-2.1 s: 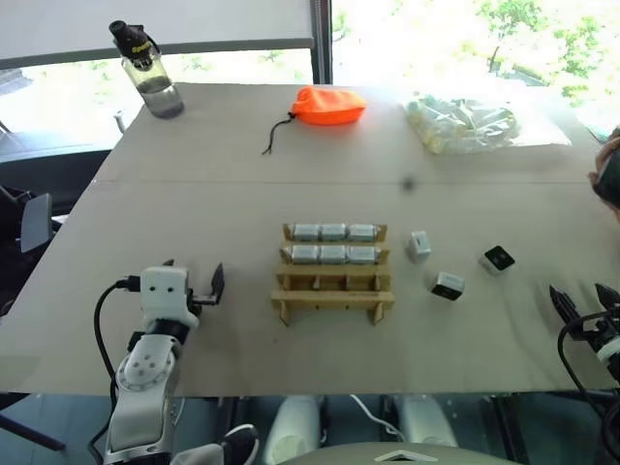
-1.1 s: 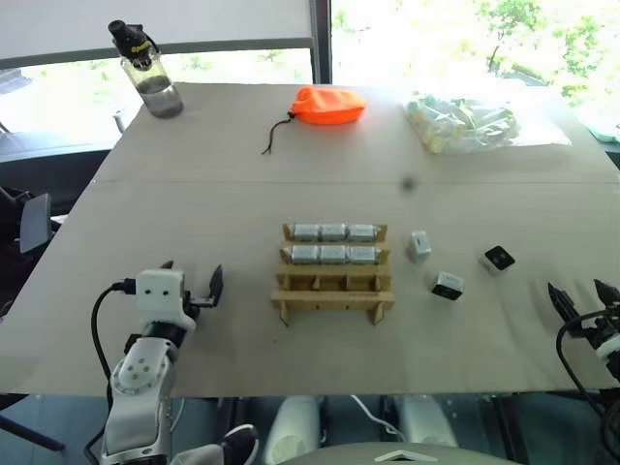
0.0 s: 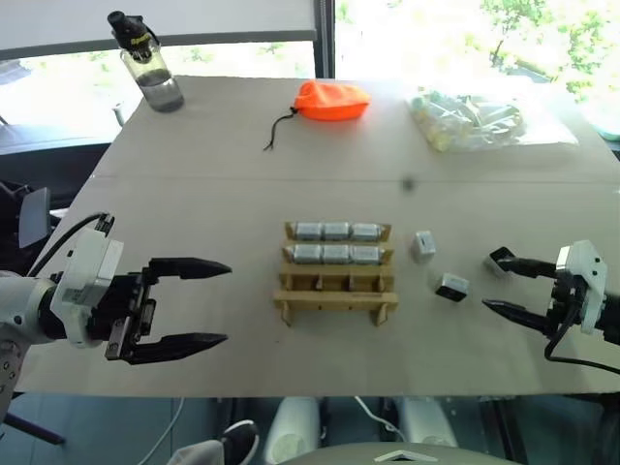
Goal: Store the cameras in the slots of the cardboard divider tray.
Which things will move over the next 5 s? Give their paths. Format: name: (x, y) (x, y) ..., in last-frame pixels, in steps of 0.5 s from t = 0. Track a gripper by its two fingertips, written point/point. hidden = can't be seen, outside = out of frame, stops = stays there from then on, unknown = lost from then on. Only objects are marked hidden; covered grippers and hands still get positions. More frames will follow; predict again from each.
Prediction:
small black and silver cube camera: (498, 261) (498, 261) (498, 261) (471, 240) (394, 211) (319, 215) (316, 216) (311, 230) (301, 249) (292, 268) (303, 276)
left gripper: (232, 270)/(229, 336) (228, 271)/(218, 347) (220, 230)/(219, 302) (232, 211)/(238, 275) (268, 193)/(278, 247) (301, 189)/(313, 228) (306, 201)/(313, 222) (301, 217)/(306, 233) (293, 237)/(297, 254) (285, 257)/(288, 276) (295, 264)/(298, 283)
right gripper: (481, 300)/(496, 262) (488, 275)/(518, 253) (486, 270)/(512, 255) (464, 249)/(481, 232) (394, 223)/(399, 194) (326, 227)/(319, 197) (325, 229)/(316, 199) (370, 259)/(363, 222) (446, 307)/(442, 259) (522, 356)/(521, 295) (524, 342)/(525, 281)

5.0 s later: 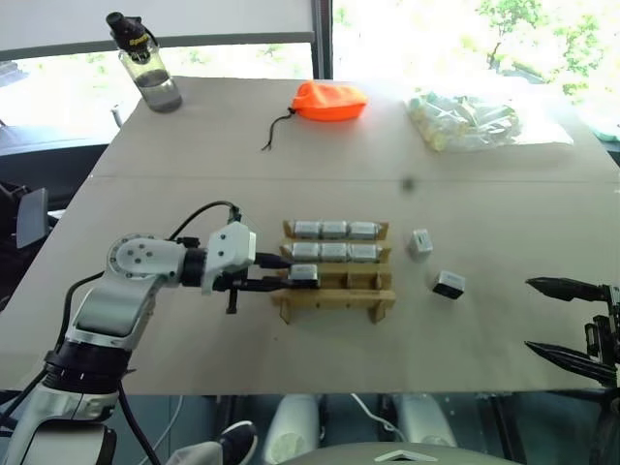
small black and silver cube camera: (448, 285) (448, 285) (448, 285) (448, 285) (446, 284) (422, 266) (366, 256) (339, 268) (334, 274) (332, 280) (330, 282)
left gripper: (295, 264)/(298, 283) (295, 246)/(294, 294) (268, 229)/(265, 286) (250, 247)/(248, 308) (244, 251)/(244, 312) (246, 248)/(246, 309) (242, 249)/(246, 309) (238, 254)/(242, 313) (238, 252)/(243, 311) (239, 249)/(245, 308) (248, 244)/(251, 302)
right gripper: (524, 342)/(525, 281) (517, 349)/(520, 288) (475, 316)/(484, 267) (455, 303)/(465, 268) (454, 294)/(456, 279) (429, 276)/(432, 259) (376, 266)/(376, 247) (351, 277)/(349, 258) (345, 283)/(344, 263) (343, 293)/(341, 261) (377, 256)/(396, 216)

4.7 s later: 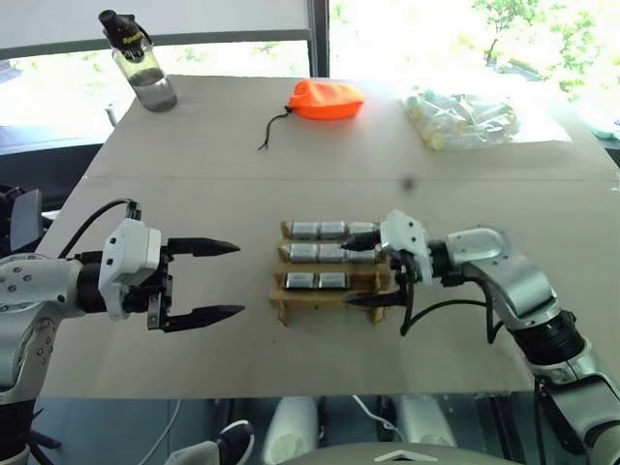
small silver cube camera: hidden (415, 244) (415, 244) (415, 244) (408, 243) (373, 260) (363, 279) stops
left gripper: (241, 249)/(246, 307) (253, 241)/(255, 298) (255, 225)/(258, 280) (257, 215)/(260, 269) (260, 220)/(263, 274) (265, 232)/(266, 288) (267, 241)/(266, 301) (267, 239)/(267, 299) (267, 238)/(268, 300) (265, 244)/(268, 303) (252, 246)/(262, 300)
right gripper: (342, 300)/(340, 246) (401, 226)/(433, 196) (400, 240)/(429, 220) (403, 247)/(426, 236) (403, 247)/(416, 235) (375, 272)/(376, 250) (372, 290)/(365, 267) (371, 301)/(359, 263) (370, 306)/(358, 261) (362, 317)/(356, 269) (378, 302)/(377, 254)

